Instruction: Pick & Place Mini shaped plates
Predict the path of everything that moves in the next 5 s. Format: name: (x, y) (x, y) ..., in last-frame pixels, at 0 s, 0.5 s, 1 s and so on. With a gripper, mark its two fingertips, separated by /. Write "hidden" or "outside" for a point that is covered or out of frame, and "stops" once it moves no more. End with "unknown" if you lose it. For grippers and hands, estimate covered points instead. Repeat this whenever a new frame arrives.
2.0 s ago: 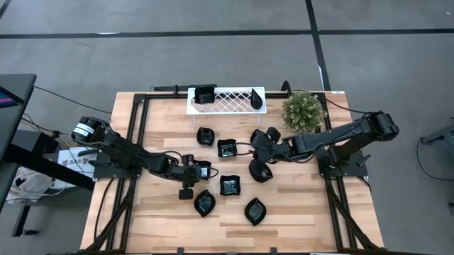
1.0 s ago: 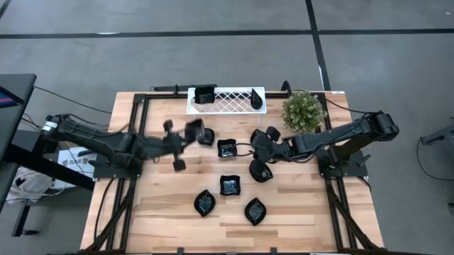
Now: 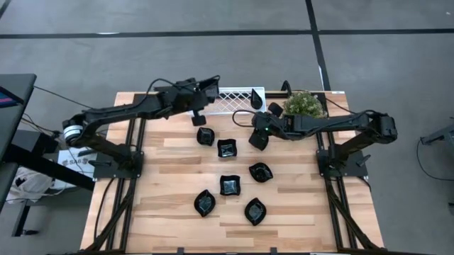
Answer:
black square mini plate: (209, 88) (207, 91) (205, 94) stops
robot's left gripper: (209, 100)/(209, 100) (204, 103)/(204, 103) (204, 101)/(204, 104) (204, 101)/(205, 106) (202, 98)/(204, 103) (193, 96)/(196, 101) (191, 130)/(193, 134) (189, 159)/(190, 162) (189, 166)/(189, 170) (189, 161)/(189, 164) (188, 160)/(189, 164)
robot's right gripper: (251, 125)/(254, 120) (251, 125)/(254, 120) (251, 126)/(254, 121) (251, 126)/(254, 121) (251, 126)/(254, 122) (247, 128)/(250, 123) (246, 136)/(248, 131) (238, 161)/(240, 156) (227, 171)/(229, 166) (228, 166)/(230, 160) (228, 165)/(228, 160)

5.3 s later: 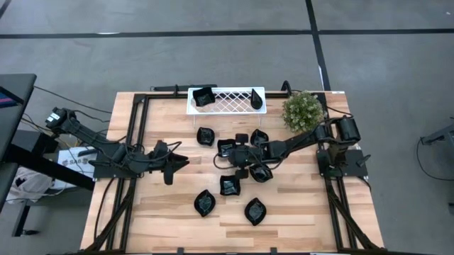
robot's right gripper: (228, 161)/(228, 156) (227, 163)/(227, 158) (228, 163)/(228, 157) (223, 160)/(223, 159) (215, 160)/(215, 160) (212, 161)/(212, 159) (210, 162)/(210, 157) (209, 163)/(209, 158) (232, 167)/(233, 162) (227, 168)/(228, 164) (224, 162)/(225, 158)

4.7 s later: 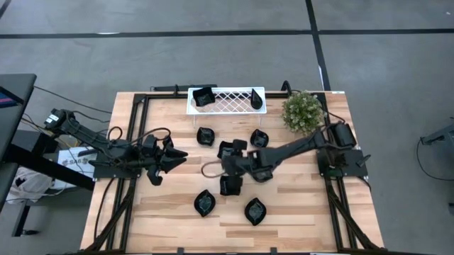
black square mini plate: (228, 151) (228, 151) (228, 151) (228, 151) (228, 151) (228, 154) (215, 152) (213, 131) (213, 105) (209, 90) (202, 92)
robot's left gripper: (187, 155)/(186, 160) (187, 155)/(186, 160) (187, 155)/(186, 160) (187, 155)/(186, 160) (187, 155)/(186, 160) (188, 156)/(186, 160) (188, 157)/(186, 161) (187, 144)/(187, 149) (188, 130)/(189, 135) (187, 122)/(189, 126) (186, 119)/(189, 123)
robot's right gripper: (226, 165)/(226, 160) (224, 163)/(225, 159) (225, 162)/(225, 156) (224, 166)/(226, 156) (225, 161)/(225, 158) (225, 163)/(225, 163) (215, 163)/(215, 163) (213, 145)/(213, 145) (211, 121)/(211, 121) (209, 100)/(209, 100) (205, 100)/(205, 100)

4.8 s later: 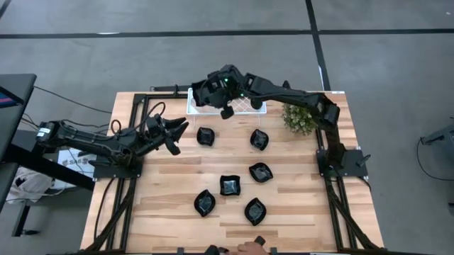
robot's left gripper: (186, 119)/(189, 123) (186, 119)/(189, 123) (186, 119)/(189, 123) (188, 121)/(190, 125) (191, 134)/(193, 138) (202, 148)/(203, 152) (207, 159)/(207, 165) (220, 167)/(221, 175) (230, 189)/(230, 199) (229, 196)/(229, 206) (231, 189)/(231, 198)
robot's right gripper: (205, 100)/(205, 100) (205, 100)/(205, 100) (206, 101)/(205, 99) (206, 101)/(204, 96) (214, 107)/(213, 101) (246, 142)/(245, 137) (259, 165)/(261, 159) (269, 175)/(272, 170) (272, 181)/(274, 176) stops

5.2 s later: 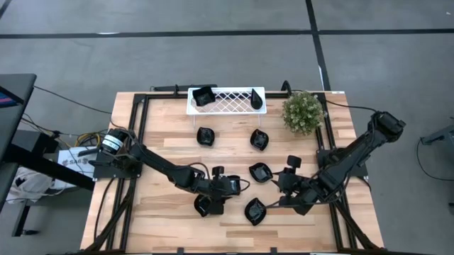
black square mini plate: (230, 185) (230, 185) (230, 185) (230, 185) (230, 185) (233, 184) (233, 166) (217, 128) (203, 97) (200, 87) (202, 90)
robot's left gripper: (231, 189)/(231, 197) (231, 189)/(230, 198) (230, 190)/(230, 199) (230, 192)/(229, 200) (230, 193)/(229, 198) (230, 195)/(230, 195) (233, 179)/(233, 179) (217, 137)/(217, 137) (205, 106)/(205, 106) (198, 98)/(198, 98) (203, 100)/(204, 100)
robot's right gripper: (272, 179)/(273, 174) (271, 179)/(272, 173) (271, 179)/(272, 174) (271, 179)/(272, 174) (270, 180)/(272, 174) (271, 181)/(272, 175) (271, 181)/(272, 175) (267, 172)/(268, 167) (254, 151)/(256, 145) (254, 138)/(256, 134) (253, 133)/(256, 129)

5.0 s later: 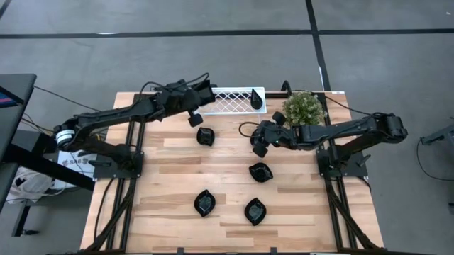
black leaf-shaped mini plate: (255, 211) (255, 211) (255, 211) (255, 211) (255, 211) (255, 211) (255, 211) (255, 211) (255, 212) (252, 214) (240, 203)
robot's left gripper: (203, 100)/(204, 100) (205, 101)/(205, 102) (204, 99)/(206, 105) (205, 112)/(207, 119) (208, 161)/(209, 167) (202, 194)/(204, 200) (201, 200)/(202, 205) stops
robot's right gripper: (253, 133)/(256, 129) (253, 134)/(255, 130) (253, 134)/(255, 130) (252, 140)/(254, 135) (252, 164)/(253, 158) (259, 187)/(260, 182) (258, 200)/(260, 196) (259, 207)/(261, 203) (260, 206)/(261, 204) (258, 208)/(258, 207) (243, 200)/(243, 200)

